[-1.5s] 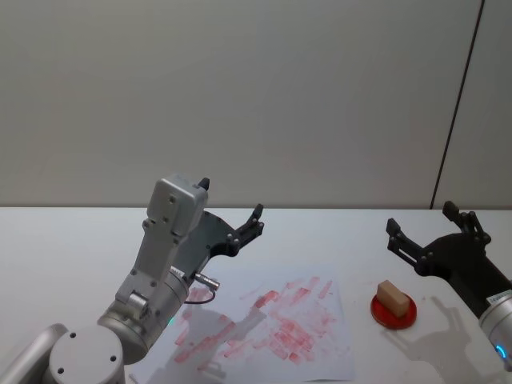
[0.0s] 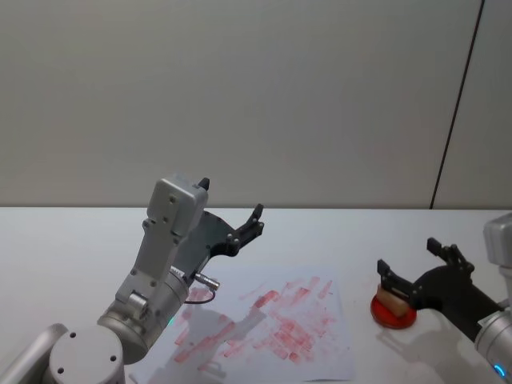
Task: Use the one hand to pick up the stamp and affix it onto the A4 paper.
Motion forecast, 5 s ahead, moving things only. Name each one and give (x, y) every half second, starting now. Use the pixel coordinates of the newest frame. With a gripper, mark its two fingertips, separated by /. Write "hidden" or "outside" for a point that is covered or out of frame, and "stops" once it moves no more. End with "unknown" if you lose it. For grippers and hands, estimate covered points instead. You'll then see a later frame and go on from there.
wooden block stamp: (393, 298) (393, 298) (393, 298) (389, 297) (371, 291) (354, 286) (339, 297) (330, 318) (332, 328) stops
robot's right gripper: (382, 264)/(428, 242) (379, 287)/(422, 264) (379, 300)/(411, 282) (390, 301)/(404, 293) (386, 288)/(395, 283) (357, 283)/(366, 277) (334, 304)/(343, 297) (330, 324)/(338, 317) (332, 335)/(340, 327) stops

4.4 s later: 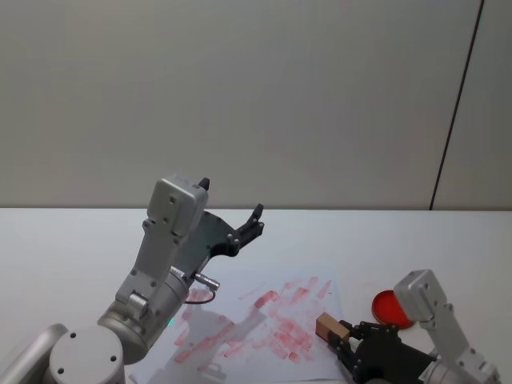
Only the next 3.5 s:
wooden block stamp: (332, 330) (333, 326) (349, 290) (372, 271) (390, 278) (393, 289) (396, 298) (397, 298)
robot's right gripper: (332, 338)/(340, 330) (331, 338)/(339, 330) (344, 293)/(353, 286) (377, 264)/(386, 258) (389, 284)/(398, 278) (393, 297)/(402, 291) (388, 304)/(408, 291) (376, 284)/(415, 261)

